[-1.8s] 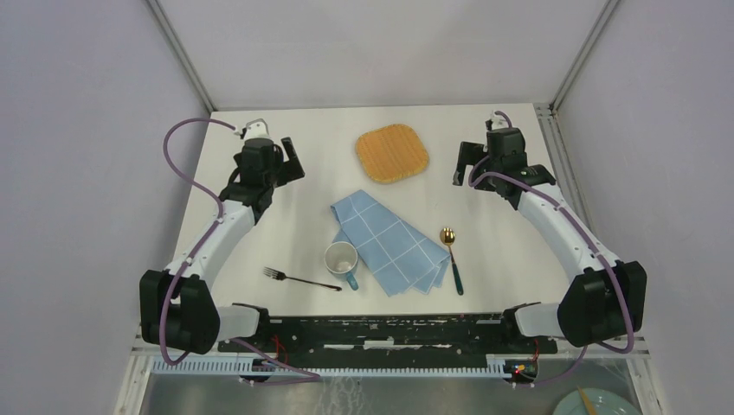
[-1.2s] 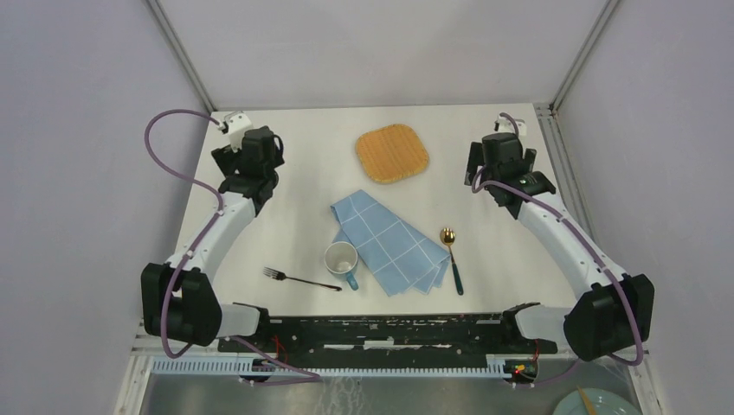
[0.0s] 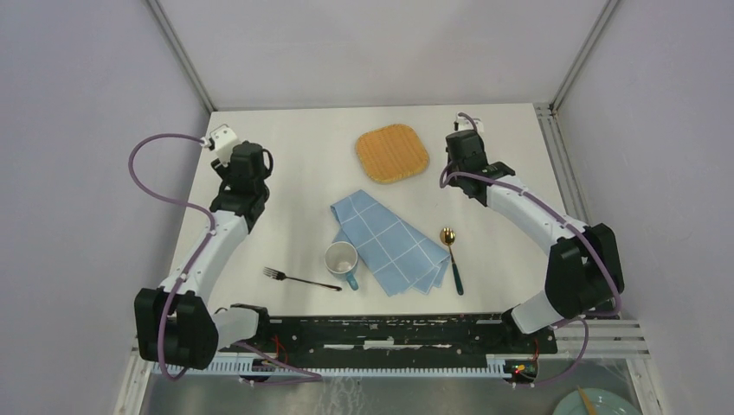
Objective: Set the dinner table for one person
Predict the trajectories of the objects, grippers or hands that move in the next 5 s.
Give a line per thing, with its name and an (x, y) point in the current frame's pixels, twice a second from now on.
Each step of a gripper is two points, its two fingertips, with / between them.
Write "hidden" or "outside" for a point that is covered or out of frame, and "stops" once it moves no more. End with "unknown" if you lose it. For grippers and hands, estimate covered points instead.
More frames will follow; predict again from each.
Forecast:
orange woven square plate: (392, 154) (392, 154) (392, 154) (392, 154) (392, 154) (388, 152) (396, 148) (413, 145) (429, 144) (447, 145) (467, 145)
robot's left gripper: (238, 173)/(252, 164) (241, 170)/(260, 160) (241, 172)/(264, 160) stops
robot's right gripper: (455, 174)/(459, 174) (438, 167)/(440, 167) (414, 170)/(429, 171) (430, 158)/(444, 165) (420, 160)/(432, 168) (418, 159)/(421, 162) (424, 157)/(424, 157) (452, 154)/(452, 154) (460, 160)/(460, 160) (477, 163)/(477, 163) (493, 165)/(493, 165)

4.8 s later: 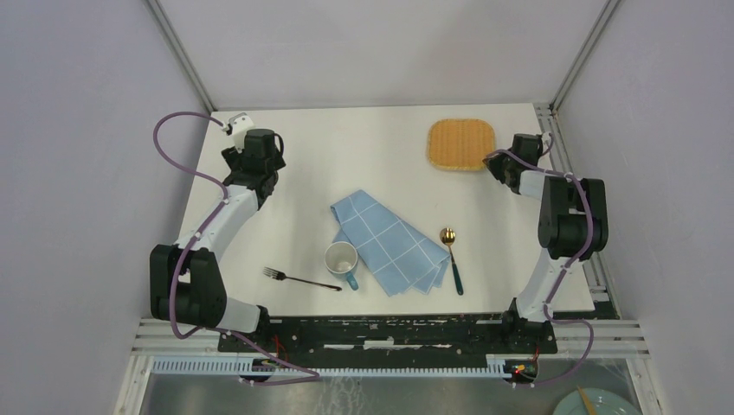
orange woven square plate: (461, 144) (478, 146) (486, 147) (487, 145) (489, 146) (489, 152) (493, 157) stops
robot's left gripper: (245, 169)/(268, 157) (246, 169)/(269, 157) (246, 169)/(269, 157) (246, 169)/(269, 157) (246, 169)/(269, 157) (246, 169)/(269, 157) (247, 169)/(270, 157) (247, 167)/(271, 155) (256, 168)/(280, 157) (281, 184)/(299, 179) (311, 194)/(326, 192)
robot's right gripper: (489, 164)/(489, 164) (504, 168)/(504, 168) (511, 172)/(511, 172) (512, 169)/(512, 169) (512, 170)/(513, 173) (511, 173)/(515, 181) (512, 179)/(519, 189) (502, 170)/(510, 181) (451, 160)/(462, 168) (422, 188)/(436, 193) (406, 210)/(420, 212)

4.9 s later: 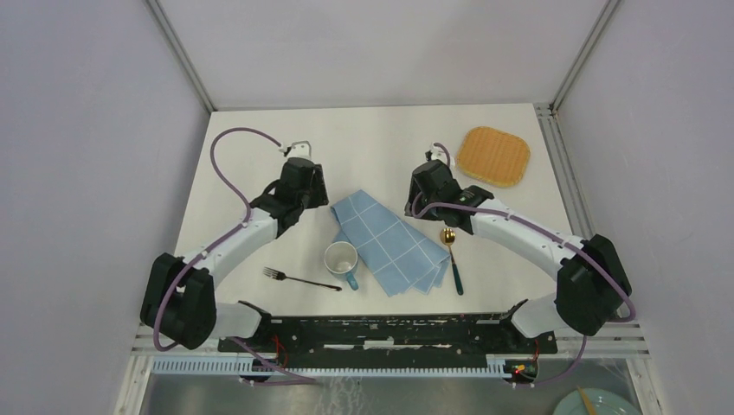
blue checked napkin: (389, 243) (389, 243) (389, 243) (389, 243) (389, 243) (389, 242) (381, 235) (377, 227) stops
robot's left gripper: (309, 193)/(324, 191) (305, 193)/(324, 191) (304, 192)/(321, 188) (322, 205)/(339, 203) (328, 210)/(342, 208) (339, 209)/(339, 209) (333, 194)/(333, 194) (338, 184)/(338, 184) (342, 176)/(342, 176) stops
robot's right gripper: (407, 208)/(421, 209) (387, 224)/(401, 222) (379, 230)/(393, 227) (381, 233)/(394, 229) (382, 234)/(396, 231) (385, 237)/(399, 234) (389, 244)/(402, 240) (395, 254)/(407, 251) (395, 263)/(406, 258) (388, 271)/(399, 266) (383, 268)/(394, 263)

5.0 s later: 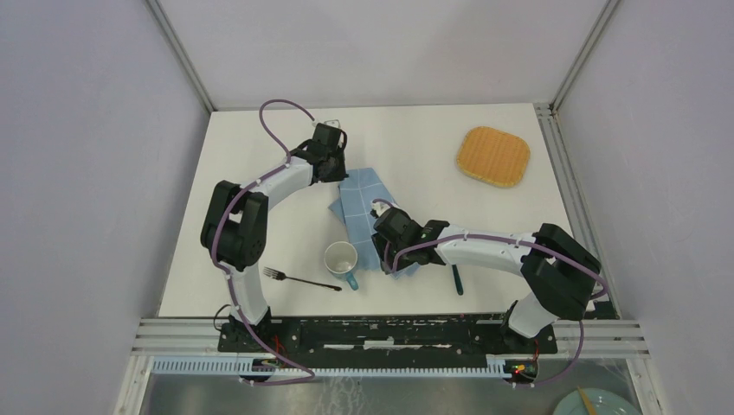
blue checked napkin: (374, 222) (374, 222) (374, 222) (375, 222) (375, 221) (375, 220) (375, 213) (376, 204) (379, 196) stops
robot's right gripper: (382, 268)/(393, 262) (377, 270)/(388, 264) (376, 268)/(386, 263) (373, 266)/(383, 261) (378, 260)/(389, 256) (386, 260)/(398, 256) (386, 248)/(398, 245) (395, 229)/(407, 228) (406, 217)/(418, 216) (393, 228)/(405, 224) (393, 233)/(404, 228)

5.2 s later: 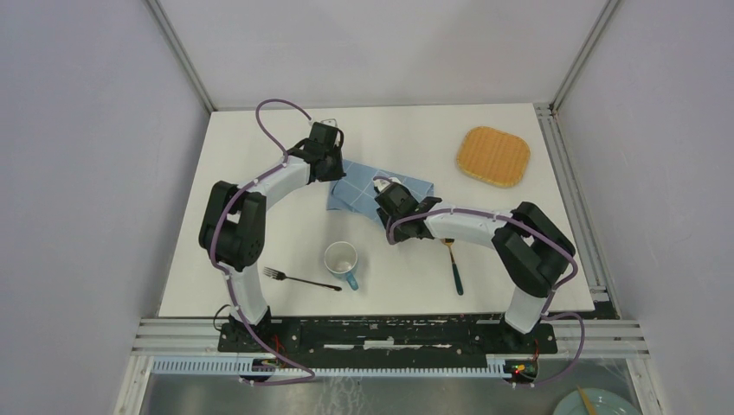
robot's right gripper: (394, 235)/(405, 229) (389, 236)/(399, 228) (383, 233)/(394, 226) (383, 230)/(386, 228) (383, 229)/(391, 225) (388, 227)/(395, 223) (389, 226)/(396, 223) (400, 231)/(408, 228) (400, 232)/(412, 232) (386, 232)/(396, 235) (395, 236)/(405, 241)

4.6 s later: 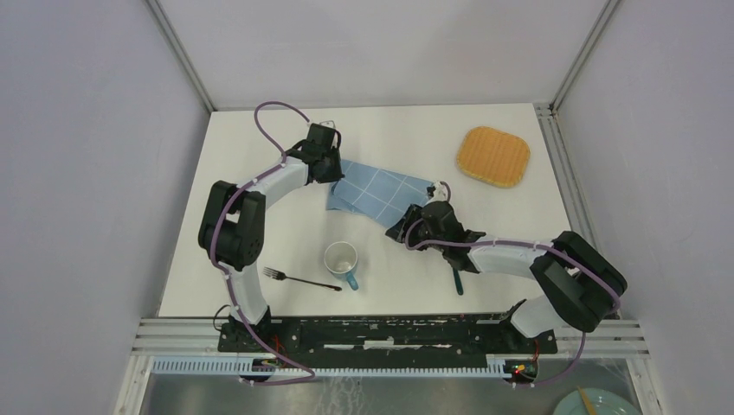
robot's right gripper: (387, 232)/(397, 236) (396, 238)/(406, 242) (392, 234)/(402, 239) (388, 229)/(397, 234) (395, 231)/(405, 236) (390, 224)/(400, 229) (389, 223)/(395, 226) (395, 228)/(395, 228) (399, 216)/(399, 216) (401, 217)/(401, 217) (401, 222)/(406, 223)

